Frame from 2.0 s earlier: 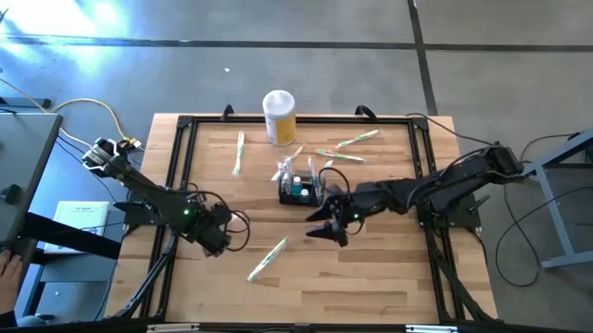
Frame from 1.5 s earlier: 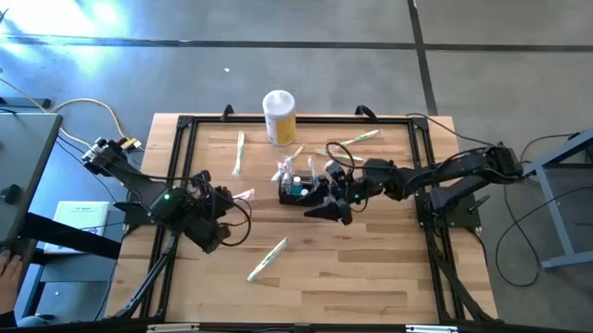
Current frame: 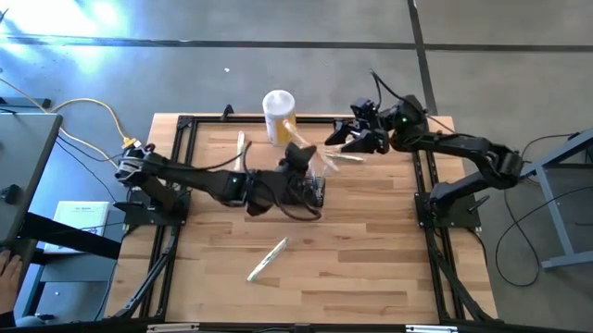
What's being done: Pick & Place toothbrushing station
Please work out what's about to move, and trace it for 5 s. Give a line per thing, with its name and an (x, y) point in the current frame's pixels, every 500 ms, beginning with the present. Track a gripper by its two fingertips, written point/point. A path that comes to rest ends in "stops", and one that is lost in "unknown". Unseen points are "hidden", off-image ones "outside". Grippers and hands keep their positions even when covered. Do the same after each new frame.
pink wrapped toothbrush: (311, 146) (319, 146) (327, 146) (335, 146) (336, 144) (338, 144) (335, 142) (337, 135) (345, 125) (347, 125) (361, 127)
robot's left gripper: (316, 148)/(315, 148) (328, 136)/(327, 136) (336, 144)/(335, 144) (338, 145)/(337, 146) (339, 143)/(339, 144) (338, 144)/(338, 144) (338, 136)/(335, 139) (338, 128)/(332, 135) (306, 105)/(305, 117) (277, 113)/(275, 126) (264, 115)/(262, 127)
robot's right gripper: (342, 150)/(327, 145) (344, 126)/(330, 120) (335, 130)/(324, 122) (333, 134)/(322, 125) (331, 134)/(322, 125) (326, 132)/(325, 131) (328, 130)/(327, 129) (332, 124)/(331, 124) (345, 115)/(345, 114) (344, 119)/(344, 118) (356, 118)/(356, 118)

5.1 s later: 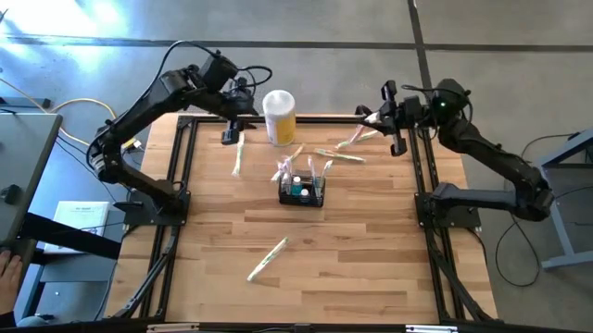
pink wrapped toothbrush: (364, 128) (372, 132) (372, 134) (368, 154) (370, 175) (351, 180) (335, 179) (329, 180) (323, 181) stops
robot's left gripper: (258, 116)/(257, 128) (250, 143)/(248, 152) (260, 153)/(259, 163) (270, 162)/(271, 172) (272, 180)/(273, 191) (273, 181)/(273, 192) (270, 192)/(270, 202) (270, 192)/(270, 202) (271, 188)/(271, 199) stops
robot's right gripper: (359, 121)/(359, 121) (368, 128)/(368, 127) (368, 129)/(368, 129) (361, 151)/(361, 151) (363, 176)/(363, 176) (348, 182)/(348, 182) (315, 173)/(315, 173) (313, 170)/(313, 170) (314, 180)/(314, 180) (312, 184)/(313, 180) (313, 187)/(318, 176)

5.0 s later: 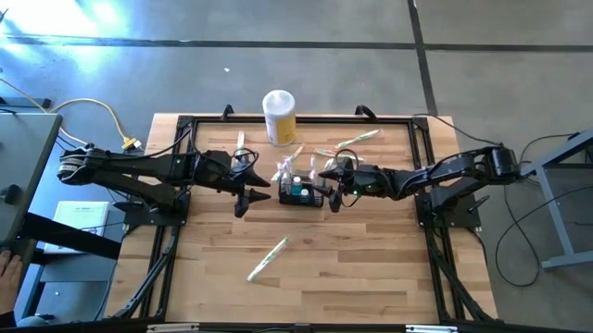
robot's left gripper: (271, 186)/(271, 196) (271, 186)/(271, 196) (271, 186)/(271, 196) (272, 185)/(274, 194) (272, 175)/(275, 183) (270, 173)/(272, 183) stops
robot's right gripper: (313, 187)/(318, 176) (322, 187)/(324, 175) (338, 178)/(340, 165) (356, 168)/(362, 160) (357, 153)/(363, 147) (361, 154)/(370, 148) (354, 150)/(362, 143) (352, 160)/(360, 152) (346, 162)/(353, 153) (348, 169)/(355, 161) (355, 163)/(356, 162)

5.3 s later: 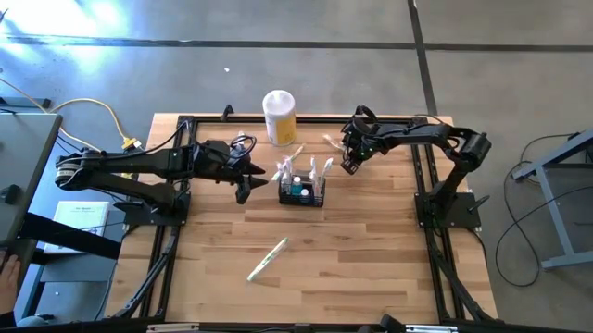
green wrapped toothbrush: (345, 149) (353, 135) (361, 121) (375, 94) (353, 106) (330, 127) (321, 132) (315, 137) (313, 142) (304, 152) (282, 170)
robot's left gripper: (266, 172)/(268, 181) (266, 176)/(269, 184) (268, 170)/(270, 179) (268, 140)/(271, 152) (284, 129)/(288, 141) (303, 123)/(307, 134) (309, 124)/(312, 135) (313, 125)/(317, 136) (315, 131)/(316, 133) (315, 139)/(316, 140) (289, 156)/(289, 157)
robot's right gripper: (357, 163)/(357, 162) (362, 155)/(362, 154) (368, 135)/(369, 135) (374, 114)/(374, 114) (351, 125)/(351, 124) (332, 145)/(332, 145) (324, 149)/(324, 149) (318, 155)/(318, 155) (318, 158)/(318, 157) (321, 161)/(317, 152) (331, 147)/(328, 132)

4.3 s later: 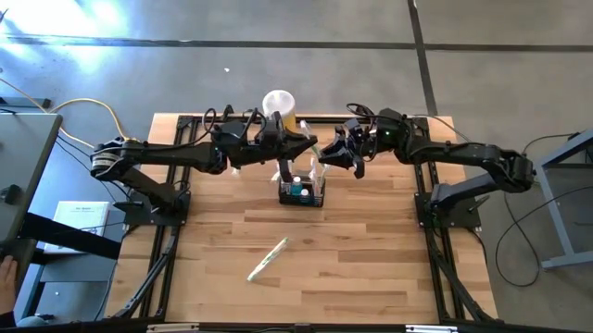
green wrapped toothbrush: (313, 145) (291, 163) (271, 181) (274, 179) (278, 177) (283, 178) (287, 179) (287, 181) stops
robot's left gripper: (317, 137)/(317, 137) (305, 147)/(305, 148) (276, 174)/(276, 174) (275, 170)/(275, 171) (282, 169)/(283, 170) (288, 168)/(288, 169) (292, 176)/(292, 177) (290, 177)/(292, 181) (288, 172)/(293, 181) (287, 167)/(291, 177) (276, 156)/(280, 167)
robot's right gripper: (319, 161)/(317, 157) (326, 149)/(323, 135) (333, 148)/(329, 132) (338, 164)/(330, 146) (335, 160)/(329, 142) (335, 162)/(329, 144) stops

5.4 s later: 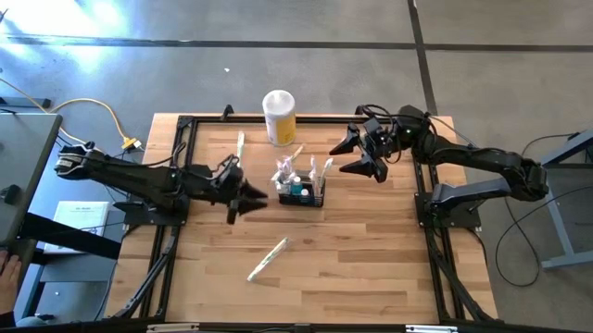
green wrapped toothbrush: (268, 259) (268, 259) (268, 259) (268, 259) (268, 259) (268, 259) (268, 259) (268, 259) (272, 259) (283, 259) (294, 258)
robot's left gripper: (269, 194)/(269, 202) (267, 228)/(265, 235) (256, 271)/(256, 279) (259, 262)/(263, 270) (261, 259)/(266, 265) (261, 260)/(266, 266) (258, 259)/(262, 265) (259, 263)/(263, 269) (254, 264)/(255, 265) (249, 258)/(249, 258) (277, 258)/(277, 258)
robot's right gripper: (339, 169)/(330, 154) (349, 184)/(336, 172) (353, 224)/(341, 210) (351, 246)/(344, 230) (357, 264)/(349, 247) (357, 271)/(349, 254) (354, 270)/(346, 252) (347, 259)/(341, 242) (344, 254)/(338, 237) stops

